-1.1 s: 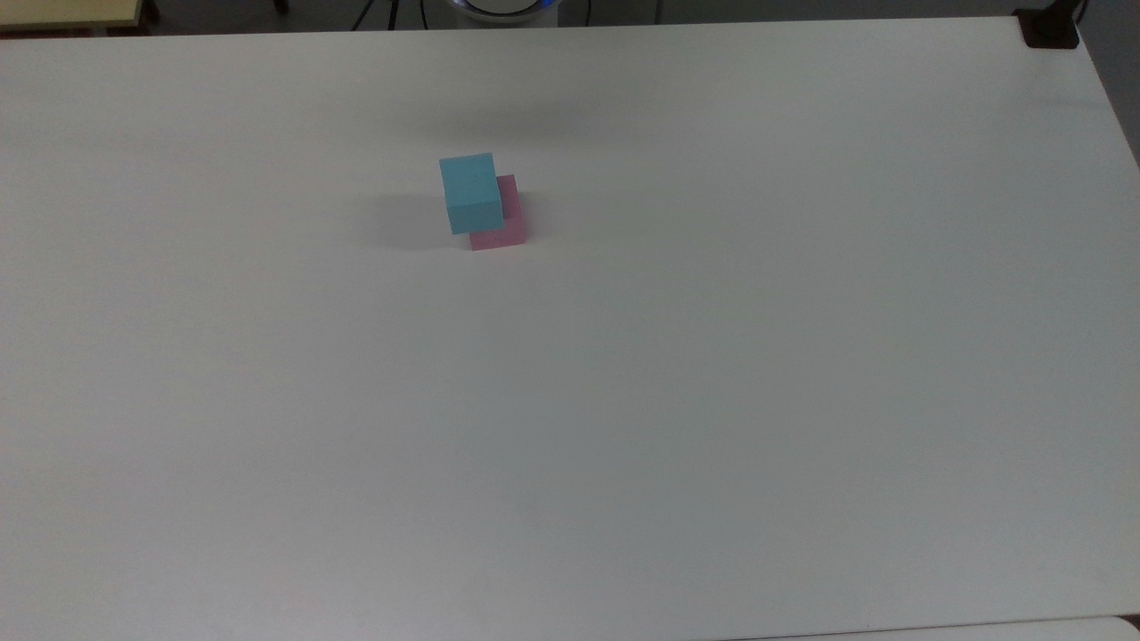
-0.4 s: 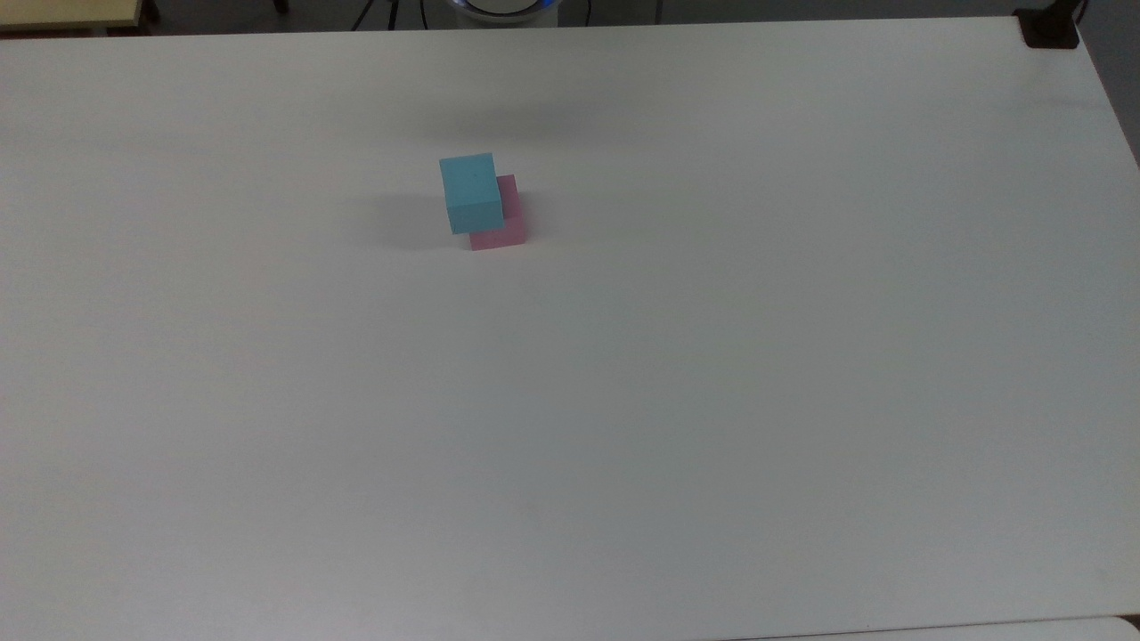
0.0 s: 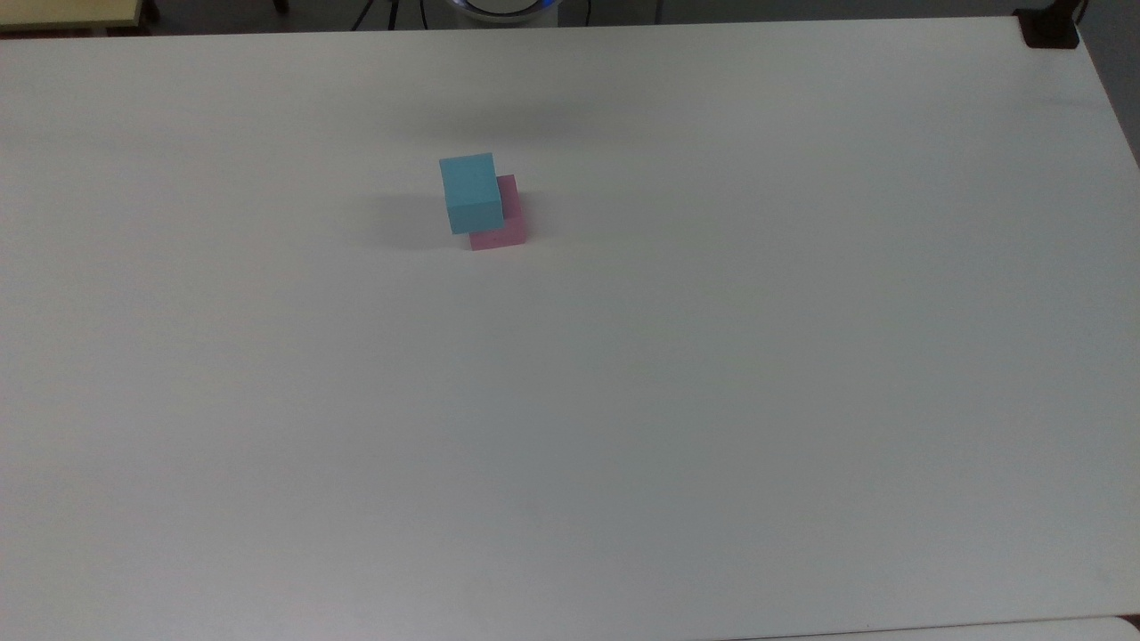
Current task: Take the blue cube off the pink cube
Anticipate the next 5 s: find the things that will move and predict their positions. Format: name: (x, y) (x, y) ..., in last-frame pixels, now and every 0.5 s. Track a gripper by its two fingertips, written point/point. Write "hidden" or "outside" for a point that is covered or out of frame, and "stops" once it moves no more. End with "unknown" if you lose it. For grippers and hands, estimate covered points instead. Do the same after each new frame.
blue cube: (472, 192) (472, 192) (472, 192) (472, 192) (472, 192) (465, 196) (443, 198) (357, 204) (312, 223) (273, 223) (302, 190)
black two-finger gripper: outside (312, 59)/(418, 45) (403, 124)/(496, 101) (432, 164)/(519, 145) (427, 182)/(512, 169) (433, 192)/(488, 185) (413, 191)/(464, 189) (325, 195)/(379, 195) (281, 213)/(335, 215) (241, 212)/(294, 214) (259, 182)/(323, 179)

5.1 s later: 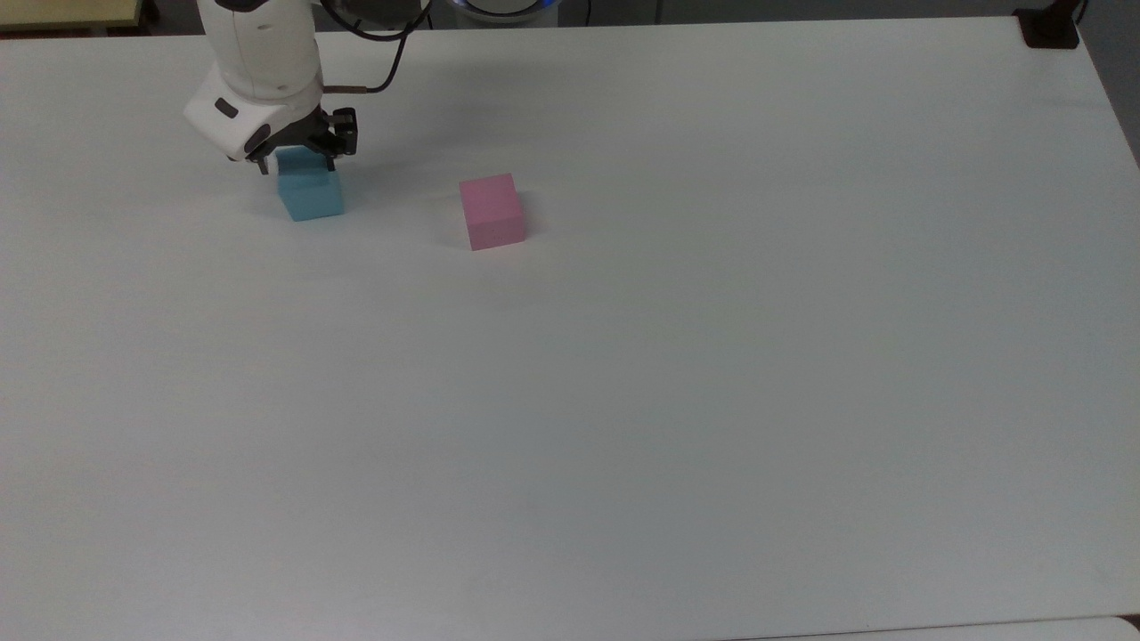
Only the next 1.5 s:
black two-finger gripper: (265, 174)/(331, 171) (249, 150)/(335, 148) (278, 54)/(374, 61) (296, 22)/(400, 39)

